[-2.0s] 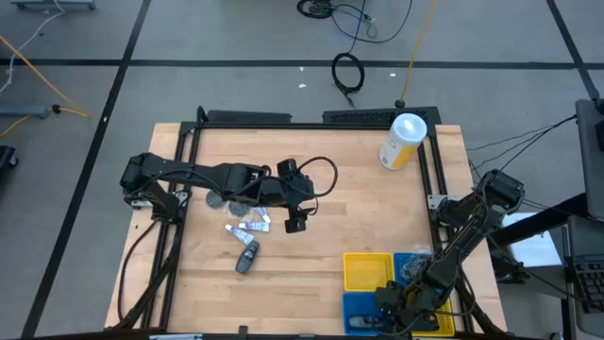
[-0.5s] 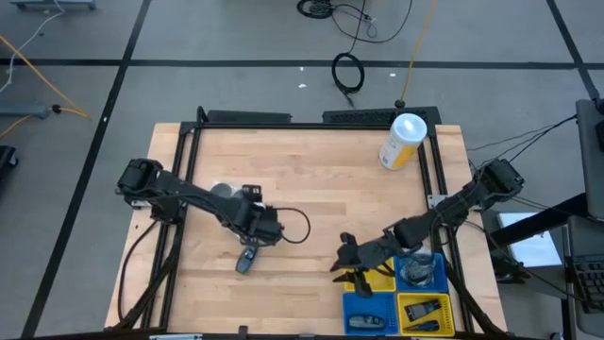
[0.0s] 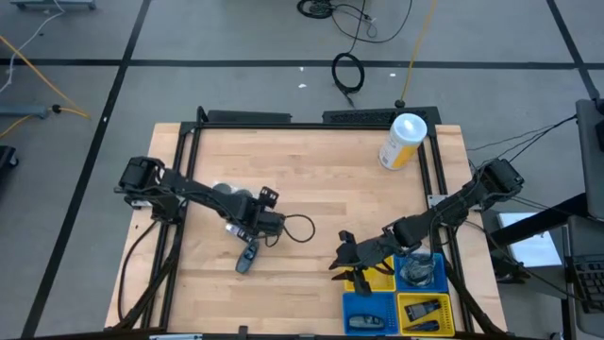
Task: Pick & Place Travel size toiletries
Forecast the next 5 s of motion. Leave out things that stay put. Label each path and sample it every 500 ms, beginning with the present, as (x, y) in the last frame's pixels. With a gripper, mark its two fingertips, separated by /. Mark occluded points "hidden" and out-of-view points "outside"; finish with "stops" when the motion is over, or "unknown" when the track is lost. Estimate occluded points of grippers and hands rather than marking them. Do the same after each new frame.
robot's left gripper: (269, 205)/(260, 221) (273, 205)/(261, 219) (274, 207)/(263, 221) (273, 216)/(269, 222) (271, 217)/(270, 219) (284, 214)/(284, 216) (303, 235)/(302, 237) (300, 249)/(298, 252) (302, 249)/(300, 252) (307, 247)/(305, 249) (310, 241)/(306, 247)
robot's right gripper: (332, 279)/(330, 270) (332, 279)/(330, 270) (332, 279)/(330, 270) (332, 278)/(330, 270) (332, 278)/(330, 270) (330, 274)/(328, 265) (320, 258)/(318, 249) (307, 246)/(305, 237) (306, 250)/(304, 240) (305, 246)/(305, 244) (305, 245)/(305, 245)

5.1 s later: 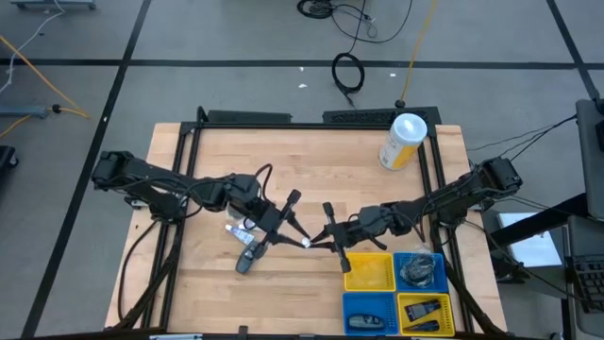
small white toothpaste tube: (307, 243) (322, 250) (339, 257) (357, 263) (374, 270) (375, 268) (373, 272) (371, 276) stops
robot's left gripper: (311, 239)/(306, 247) (303, 228)/(295, 241) (301, 221)/(297, 232) (293, 225)/(289, 235) (283, 222)/(281, 232) (282, 221)/(281, 231) (274, 222)/(273, 232) (257, 218)/(257, 227) (246, 221)/(247, 230) (242, 224)/(244, 232) (239, 224)/(241, 232)
robot's right gripper: (305, 246)/(305, 246) (323, 251)/(323, 251) (358, 261)/(358, 261) (381, 276)/(381, 276) (385, 276)/(385, 276) (386, 274)/(386, 274) (380, 275)/(380, 270) (370, 274)/(369, 268) (368, 272)/(367, 266) stops

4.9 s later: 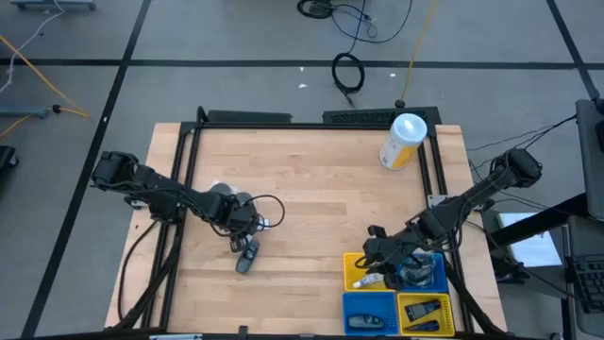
small white toothpaste tube: (255, 225) (255, 224) (266, 222) (270, 227) (273, 227) (276, 227) (277, 226) (277, 224) stops
round black pad in clear wrapper: (241, 204) (242, 206) (258, 207) (266, 215) (273, 216) (279, 217) (281, 217) (282, 215) (280, 216) (280, 217) (271, 223)
robot's left gripper: (239, 224)/(241, 232) (242, 228)/(242, 230) (253, 223)/(254, 225) (258, 228)/(258, 230) (267, 228)/(267, 231) stops
robot's right gripper: (366, 273)/(364, 267) (364, 270)/(363, 264) (363, 269)/(362, 263) (346, 243)/(346, 237) (328, 232)/(328, 222) (308, 233)/(308, 220) (303, 230)/(303, 217) (299, 228)/(298, 216) (285, 225)/(284, 215) (287, 219)/(287, 218) (289, 219)/(289, 218)

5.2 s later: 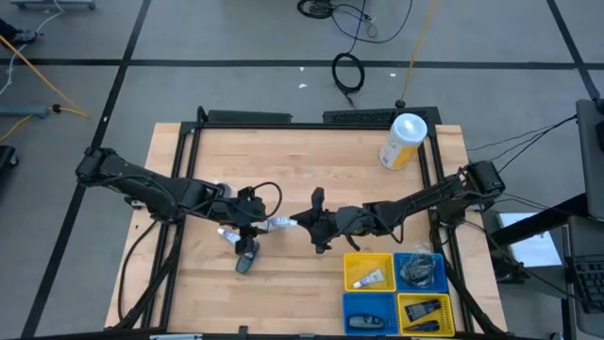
small white toothpaste tube: (282, 222) (304, 230) (331, 248) (358, 265) (369, 272) (380, 265) (369, 268) (364, 269) stops
round black pad in clear wrapper: (264, 227) (282, 247) (282, 247) (282, 247) (282, 247) (282, 247) (282, 247) (282, 247) (282, 247) (281, 247) (277, 243)
robot's left gripper: (269, 222)/(269, 232) (268, 221)/(268, 233) (268, 221)/(268, 233) (268, 221)/(268, 233) (268, 221)/(268, 233) (268, 221)/(268, 233) (268, 221)/(268, 233) (268, 226)/(269, 237) (268, 238)/(269, 248) (266, 237)/(267, 247) (265, 242)/(266, 244)
robot's right gripper: (291, 217)/(291, 217) (315, 227)/(315, 227) (361, 262)/(361, 262) (377, 271)/(377, 271) (378, 270)/(378, 270) (378, 269)/(378, 268) (375, 268)/(375, 263) (375, 269)/(374, 262) (373, 272)/(372, 264) stops

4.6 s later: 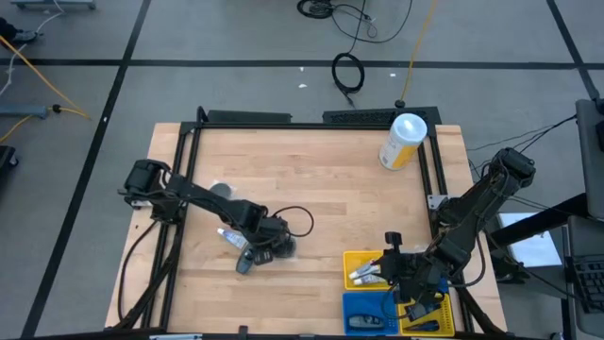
round black pad in clear wrapper: (281, 246) (277, 243) (284, 232) (296, 215) (307, 208) (309, 205) (318, 199) (330, 200) (331, 198) (332, 200) (343, 211)
robot's left gripper: (265, 238)/(267, 248) (265, 241)/(265, 242) (268, 233)/(268, 233) (280, 219)/(280, 219) (290, 209)/(290, 209) (292, 207)/(292, 207) (302, 200)/(302, 200) (314, 198)/(314, 198) (314, 198)/(314, 198) (313, 196)/(315, 202) (304, 192)/(309, 204)
robot's right gripper: (372, 273)/(371, 266) (372, 273)/(371, 266) (372, 272)/(371, 265) (358, 259)/(358, 252) (339, 231)/(340, 223) (329, 210)/(332, 199) (326, 205)/(330, 192) (326, 204)/(329, 192) (327, 199)/(328, 197) (328, 200)/(328, 199) (338, 208)/(339, 206)

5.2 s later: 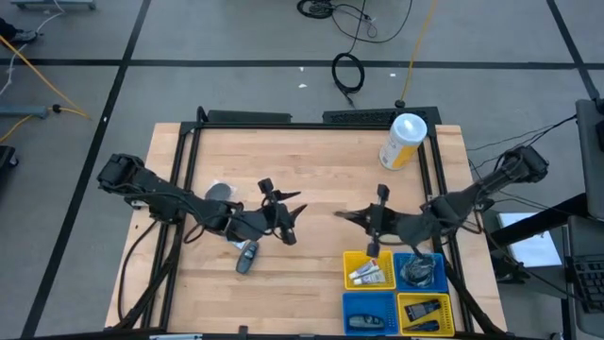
round black pad in clear wrapper: (349, 215) (375, 247) (403, 264) (415, 271) stops
robot's left gripper: (302, 192)/(307, 204) (301, 193)/(306, 204) (301, 193)/(306, 204) (301, 192)/(306, 203) (301, 191)/(306, 202) (301, 190)/(306, 202) (301, 188)/(307, 200) (301, 188)/(307, 199) (297, 190)/(302, 201) (272, 191)/(278, 201) (236, 190)/(244, 197)
robot's right gripper: (347, 216)/(347, 214) (372, 249)/(372, 248) (402, 272)/(402, 271) (419, 273)/(419, 271) (421, 270)/(421, 268) (420, 273)/(420, 271) (419, 275)/(420, 267) (414, 274)/(415, 262) (386, 256)/(386, 245) (360, 230)/(360, 218) (338, 224)/(339, 213)

